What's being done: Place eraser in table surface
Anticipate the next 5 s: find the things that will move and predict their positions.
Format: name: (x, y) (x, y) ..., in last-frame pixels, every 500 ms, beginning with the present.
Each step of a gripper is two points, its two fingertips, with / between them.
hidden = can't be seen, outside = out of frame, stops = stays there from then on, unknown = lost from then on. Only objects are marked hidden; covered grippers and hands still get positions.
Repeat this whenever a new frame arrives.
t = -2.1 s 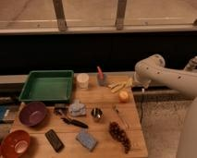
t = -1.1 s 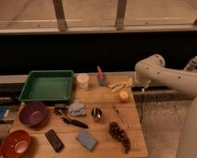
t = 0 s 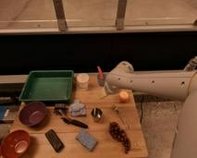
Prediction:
robot's right gripper: (99, 98)/(114, 92) (91, 105)/(106, 96) (91, 103)/(105, 94) (79, 103)/(92, 92) (66, 118)/(79, 103) (66, 118)/(78, 103) (54, 131)/(64, 114) (47, 140)/(56, 120) (47, 141)/(56, 121) (45, 144)/(54, 125) (45, 146)/(54, 127)

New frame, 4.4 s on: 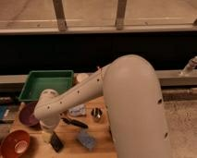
black rectangular eraser: (54, 141) (54, 141) (54, 141) (54, 141) (55, 140) (58, 136) (62, 132) (64, 124) (64, 120) (61, 125) (58, 129)
robot's right gripper: (45, 144)/(54, 124) (45, 146)/(54, 126) (45, 147)/(54, 128) (43, 147)/(53, 128) (45, 143)/(50, 133) (46, 140)/(49, 134) (53, 130)/(56, 124) (58, 120)/(61, 114) (54, 117)/(57, 111) (47, 124)/(50, 118) (46, 127)/(49, 122)

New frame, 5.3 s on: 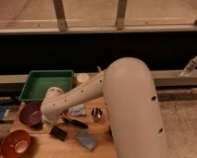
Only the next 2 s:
robot's right gripper: (45, 133)/(50, 122) (42, 141)/(52, 120) (43, 142)/(53, 121) (43, 137)/(54, 113) (43, 134)/(55, 109)

